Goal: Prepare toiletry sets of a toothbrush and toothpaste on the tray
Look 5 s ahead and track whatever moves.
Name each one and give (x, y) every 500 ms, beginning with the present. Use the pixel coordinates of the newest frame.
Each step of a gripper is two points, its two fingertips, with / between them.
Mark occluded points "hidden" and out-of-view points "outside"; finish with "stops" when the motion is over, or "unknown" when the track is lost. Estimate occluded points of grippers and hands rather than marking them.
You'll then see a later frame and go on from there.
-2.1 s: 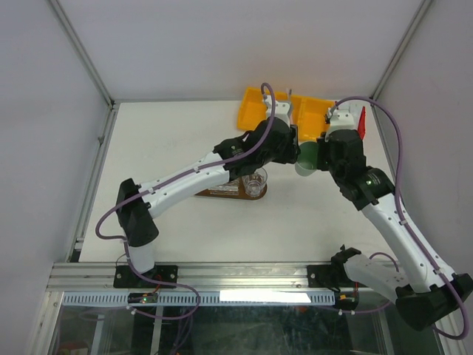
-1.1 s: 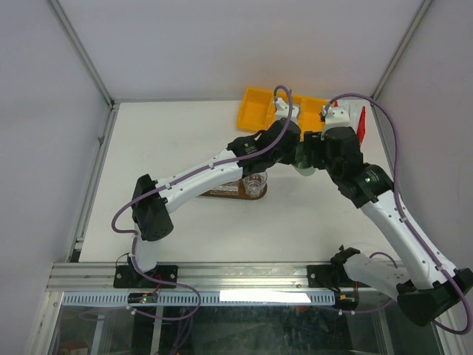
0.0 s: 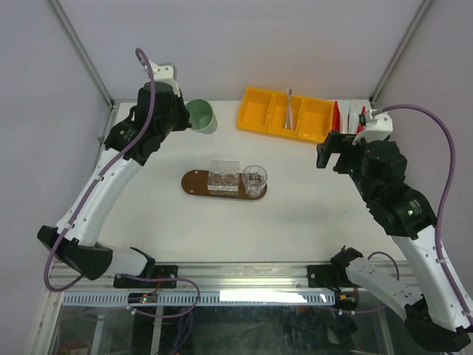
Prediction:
green cup: (200, 117) (184, 157) (189, 168) stops
robot's left gripper: (189, 114)/(189, 114) (172, 154)/(172, 154) (177, 164)/(178, 164) (180, 165)/(180, 165) (179, 167)/(180, 167) (176, 168)/(181, 167) (169, 162)/(184, 160) (157, 129)/(185, 124) (152, 106)/(180, 104) (133, 116)/(164, 114) (128, 116)/(158, 112)
robot's right gripper: (319, 145)/(351, 146) (320, 152)/(353, 152) (324, 154)/(357, 154) (324, 155)/(356, 155) (323, 155)/(356, 155) (323, 155)/(355, 155) (322, 156)/(355, 155) (318, 161)/(350, 160) (305, 167)/(335, 166) (302, 148)/(328, 151) (328, 127)/(349, 135)

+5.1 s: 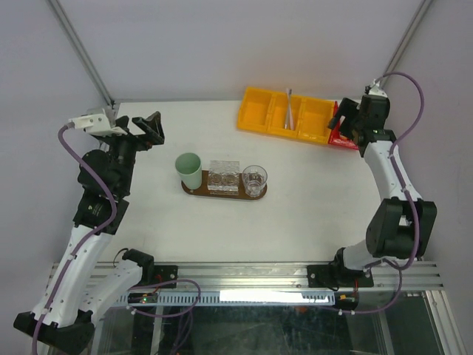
white toothpaste tube with orange cap: (344, 121) (344, 121) (344, 121) (344, 121) (344, 121) (344, 120) (345, 121) (345, 121) (346, 122) (340, 122) (334, 122)
robot's right gripper: (331, 122)/(351, 131) (333, 118)/(349, 126) (339, 114)/(349, 118) (339, 121)/(346, 123) (346, 116)/(353, 119) (342, 120)/(351, 123) (341, 121)/(351, 125) (343, 122)/(347, 124) (344, 125)/(348, 126) (348, 119)/(352, 120) (348, 111)/(352, 112)

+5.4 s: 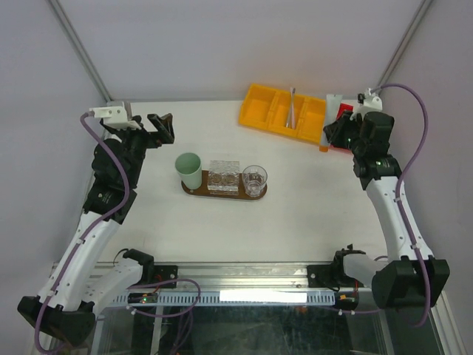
white toothpaste tube with orange cap: (329, 123) (305, 130) (280, 137) (259, 140) (238, 143) (237, 141) (237, 141) (236, 142) (237, 145) (241, 160) (240, 175)
robot's left gripper: (140, 116)/(170, 114) (179, 120)/(201, 120) (224, 118)/(239, 118) (216, 118)/(233, 118) (221, 127)/(232, 127) (220, 128)/(232, 127) (226, 124)/(229, 124) (227, 124)/(227, 124) (230, 127)/(231, 127) (237, 142)/(237, 142) (233, 155)/(233, 155)
robot's right gripper: (325, 128)/(329, 128) (302, 137)/(305, 137) (279, 144)/(282, 143) (246, 151)/(250, 149) (239, 150)/(242, 147) (239, 147)/(243, 145) (238, 148)/(241, 146) (232, 151)/(242, 145) (231, 153)/(250, 138) (241, 150)/(249, 138) (236, 158)/(238, 151)

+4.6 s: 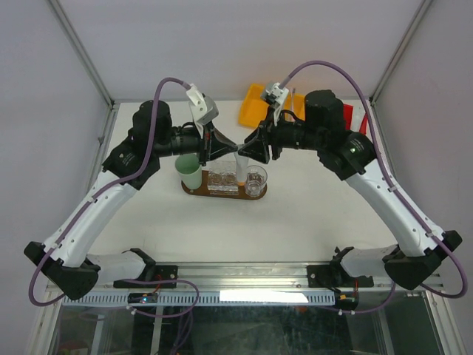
white toothpaste tube with orange cap: (242, 164) (238, 175) (234, 175) (233, 175) (230, 160) (217, 152) (216, 153) (215, 154) (215, 157) (214, 159) (216, 162)
robot's left gripper: (238, 148)/(238, 148) (230, 155)/(230, 155) (228, 156)/(228, 156) (222, 140)/(226, 156) (168, 87)/(192, 91) (137, 98)/(160, 92) (134, 93)/(156, 90) stops
robot's right gripper: (239, 151)/(244, 142) (235, 159)/(237, 152) (232, 160)/(232, 157) (230, 157)/(230, 157) (228, 146)/(228, 146) (215, 141)/(215, 141) (212, 143)/(212, 143) (212, 144)/(212, 144) (212, 148)/(212, 148) (211, 149)/(211, 149) (214, 154)/(214, 154)

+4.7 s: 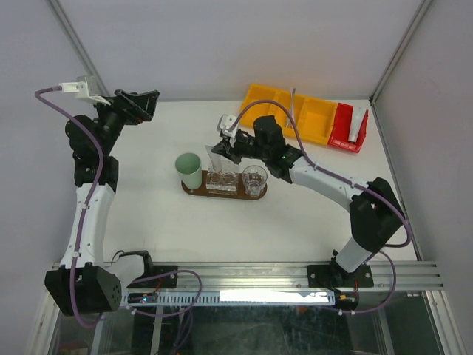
robot's right gripper: (212, 149)/(212, 149) (214, 155)/(214, 155) (215, 155)/(215, 155) (214, 155)/(214, 155) (214, 156)/(214, 156) (213, 158)/(215, 153) (213, 159)/(216, 150) (211, 161)/(217, 147) (210, 161)/(220, 142) (239, 147)/(258, 129) (308, 132)/(334, 135)

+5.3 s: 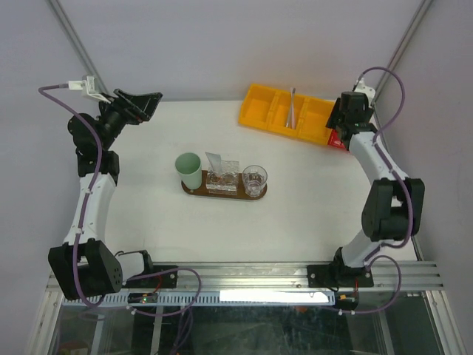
white toothpaste tube with black cap: hidden (356, 125) (356, 125) (355, 124) (349, 123) (347, 123) (346, 122) (346, 117) (332, 113) (281, 122) (262, 126)
robot's left gripper: (146, 95)/(159, 93) (150, 98)/(162, 94) (151, 98)/(162, 94) (151, 98)/(162, 94) (151, 98)/(162, 94) (151, 98)/(162, 94) (151, 98)/(162, 94) (151, 98)/(162, 94) (169, 101)/(178, 98) (227, 120)/(237, 126) (237, 130)/(253, 137)
robot's right gripper: (336, 122)/(353, 128) (350, 116)/(361, 120) (350, 124)/(360, 127) (345, 127)/(355, 131) (341, 128)/(352, 132) (342, 125)/(349, 128) (342, 127)/(347, 129) (346, 118)/(350, 120) (326, 114)/(331, 117) (275, 123)/(279, 125) (257, 127)/(261, 130)

